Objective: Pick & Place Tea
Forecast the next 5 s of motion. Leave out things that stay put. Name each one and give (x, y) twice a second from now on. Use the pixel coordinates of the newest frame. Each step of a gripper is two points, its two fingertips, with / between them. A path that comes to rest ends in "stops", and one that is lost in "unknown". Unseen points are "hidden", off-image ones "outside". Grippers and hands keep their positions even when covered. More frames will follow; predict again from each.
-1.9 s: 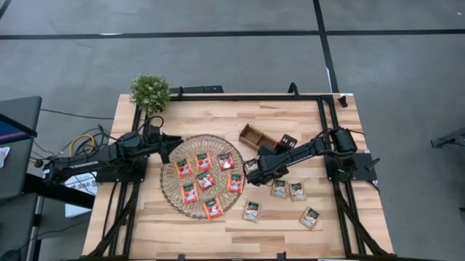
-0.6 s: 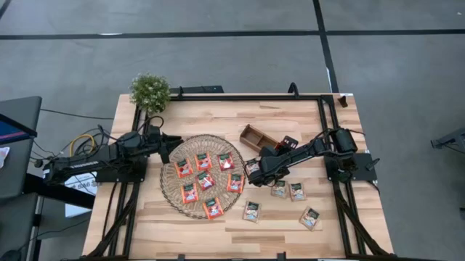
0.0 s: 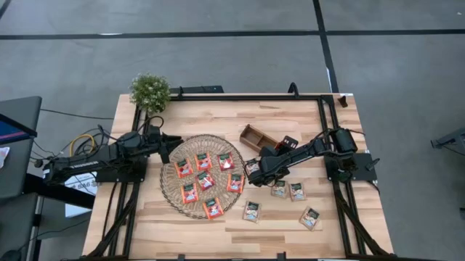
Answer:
robot's left gripper: (182, 138)/(183, 141) (182, 138)/(183, 141) (182, 138)/(183, 141) (183, 143)/(184, 145) (189, 140)/(189, 143) (213, 150)/(215, 153) (223, 152)/(225, 157) (221, 152)/(223, 158) (225, 145)/(227, 153) (221, 148)/(224, 155) (221, 150)/(223, 158)
robot's right gripper: (283, 149)/(285, 145) (282, 148)/(286, 143) (284, 142)/(288, 138) (303, 144)/(304, 144) (305, 151)/(305, 151) stops

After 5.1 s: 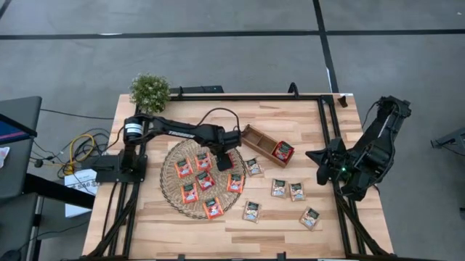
red tea bag: (226, 161) (226, 161) (228, 155) (232, 150) (239, 149) (246, 149) (252, 149) (253, 149) (253, 150) (254, 150) (259, 146)
robot's left gripper: (220, 151)/(223, 158) (221, 153)/(222, 156) (220, 154)/(220, 154) (227, 144)/(227, 144) (245, 141)/(245, 141) (248, 140)/(248, 140) (248, 140)/(248, 140) (249, 140)/(249, 140) stops
robot's right gripper: (306, 153)/(306, 153) (306, 153)/(306, 153) (306, 153)/(306, 153) (305, 155)/(305, 155) (289, 149)/(290, 147) (268, 143)/(271, 135) (256, 142)/(259, 134) (253, 140)/(256, 133) (251, 140)/(252, 138) (251, 140)/(251, 140) (253, 136)/(253, 136)

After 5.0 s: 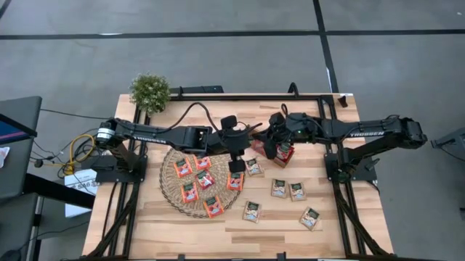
red tea bag: (259, 146) (269, 141) (284, 133) (281, 144) (281, 147) stops
robot's left gripper: (249, 140)/(250, 143) (234, 136)/(235, 144) (227, 142)/(229, 149) (231, 143)/(232, 150) (229, 140)/(230, 146) (214, 133)/(215, 139) (208, 132)/(209, 138) stops
robot's right gripper: (253, 136)/(253, 136) (266, 132)/(266, 132) (283, 128)/(283, 128) (282, 140)/(282, 140) (283, 143)/(283, 143) (289, 143)/(289, 143) (286, 145)/(286, 145) stops

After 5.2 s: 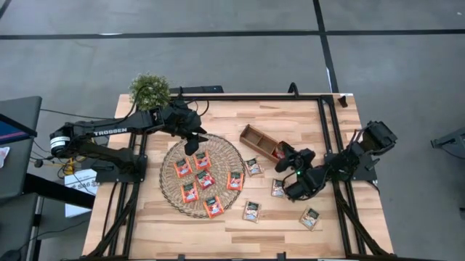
robot's left gripper: (207, 133)/(208, 139) (206, 133)/(207, 140) (205, 141)/(206, 147) (202, 149)/(203, 154) (196, 157)/(200, 161) (197, 168)/(200, 173) stops
robot's right gripper: (283, 146)/(285, 145) (282, 145)/(285, 144) (295, 136)/(299, 134) (308, 138)/(308, 138) (310, 141)/(310, 141) (311, 149)/(311, 149) (310, 149)/(310, 149) (310, 150)/(310, 149) (309, 146)/(309, 146) (304, 156)/(304, 156) (297, 153)/(297, 153)

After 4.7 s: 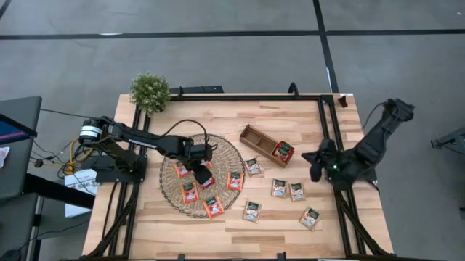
red tea bag: (205, 179) (205, 179) (205, 179) (205, 179) (205, 179) (205, 179) (205, 179) (205, 178) (206, 177) (207, 175) (218, 168)
robot's left gripper: (199, 169)/(203, 174) (198, 169)/(202, 174) (198, 169)/(202, 174) (198, 166)/(202, 171) (198, 170)/(203, 174) (201, 170)/(205, 175) (197, 171)/(202, 176) (198, 174)/(203, 178) (201, 176)/(201, 176) (200, 173)/(200, 173) (213, 165)/(213, 165)
robot's right gripper: (301, 155)/(301, 155) (293, 149)/(293, 149) (285, 154)/(285, 154) stops

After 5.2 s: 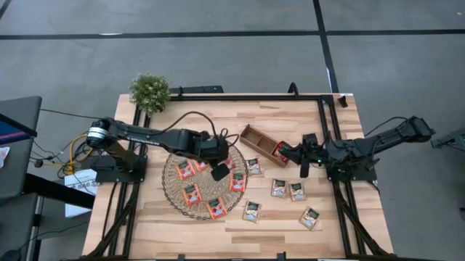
red tea bag: (226, 163) (236, 154) (238, 152) (238, 152) (239, 151) (239, 151) (239, 150) (240, 146) (255, 146) (269, 146) (283, 146)
robot's left gripper: (222, 157)/(222, 157) (233, 147)/(233, 147) (234, 146)/(234, 146) (234, 146)/(234, 146) (234, 146)/(234, 146) (234, 146)/(234, 146) (233, 145)/(234, 147) (222, 137)/(226, 147) (207, 134)/(211, 145) (205, 136)/(209, 147) (208, 139)/(212, 150)
robot's right gripper: (279, 152)/(279, 152) (262, 152)/(262, 149) (246, 146)/(247, 138) (239, 147)/(239, 140) (237, 146)/(237, 142) (237, 145)/(237, 145) (237, 144)/(237, 144) (239, 140)/(239, 140) (259, 132)/(259, 132) (283, 133)/(283, 133) (287, 143)/(287, 143)

